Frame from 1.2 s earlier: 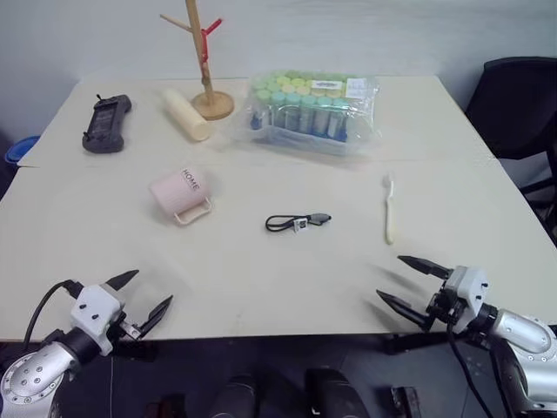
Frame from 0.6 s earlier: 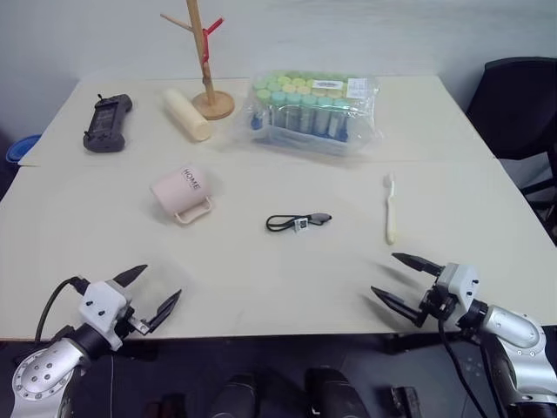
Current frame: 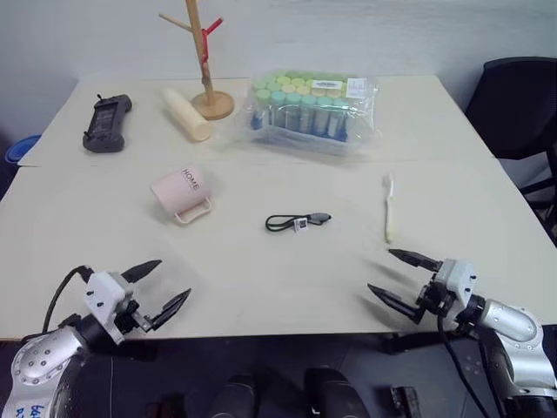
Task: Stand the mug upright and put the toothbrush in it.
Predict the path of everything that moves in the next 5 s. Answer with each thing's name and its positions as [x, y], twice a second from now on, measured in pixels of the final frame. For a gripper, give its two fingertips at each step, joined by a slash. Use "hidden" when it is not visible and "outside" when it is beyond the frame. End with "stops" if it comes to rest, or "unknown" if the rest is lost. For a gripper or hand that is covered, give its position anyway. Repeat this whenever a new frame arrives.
pink mug: [181, 195] [175, 195] [174, 195] [174, 195] [174, 195] [169, 195] [174, 194] [183, 192] [183, 192] [183, 192] [204, 192]
black coiled cable: [298, 222] [293, 221] [349, 217] [421, 214] [492, 210] [492, 219] [497, 225] [503, 231] stops
left gripper: [162, 260]/[191, 288] [188, 245]/[215, 278] [211, 241]/[235, 276] [235, 238]/[255, 274] [259, 234]/[276, 273] [247, 233]/[265, 271] [172, 244]/[199, 273] [92, 259]/[128, 279] [142, 237]/[167, 255] [192, 216]/[207, 232] [232, 210]/[237, 216]
right gripper: [388, 250]/[367, 284] [329, 210]/[317, 243] [370, 205]/[361, 230] [436, 208]/[429, 224] [502, 212]/[497, 218] [506, 218]/[487, 229] [463, 220]/[432, 247] [382, 232]/[363, 271] [382, 232]/[361, 270] [381, 232]/[359, 269] [389, 231]/[365, 266]

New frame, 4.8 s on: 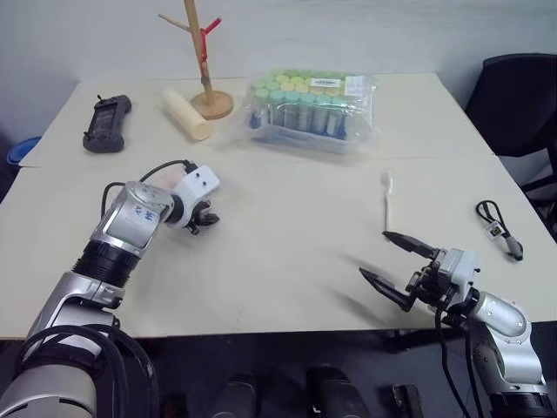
pink mug: [183, 192] [235, 191] [315, 199] [303, 209] [303, 209] [303, 209] [300, 209] [292, 208] stops
white toothbrush: [390, 206] [398, 207] [391, 206] [391, 206] [390, 206] [389, 206] [384, 186] [366, 142] [346, 73] [304, 140] [280, 192]
black coiled cable: [500, 231] [509, 236] [501, 230] [501, 230] hidden hidden hidden hidden [484, 217] [485, 218] [488, 219]
left gripper: [216, 214]/[220, 219] [256, 204]/[261, 211] [324, 216]/[330, 227] [297, 226]/[304, 253] [261, 228]/[273, 260] [226, 230]/[241, 266] [215, 226]/[233, 265] [223, 220]/[241, 258] [225, 210]/[246, 246] [222, 208]/[245, 244] [204, 225]/[226, 259]
right gripper: [382, 232]/[359, 267] [400, 231]/[374, 265] [420, 237]/[388, 270] [426, 235]/[393, 265] [413, 215]/[391, 234] [399, 195]/[388, 203] [383, 173]/[377, 178] [369, 145]/[361, 150] [350, 88]/[338, 94] [304, 140]/[291, 151] [341, 152]/[323, 186]

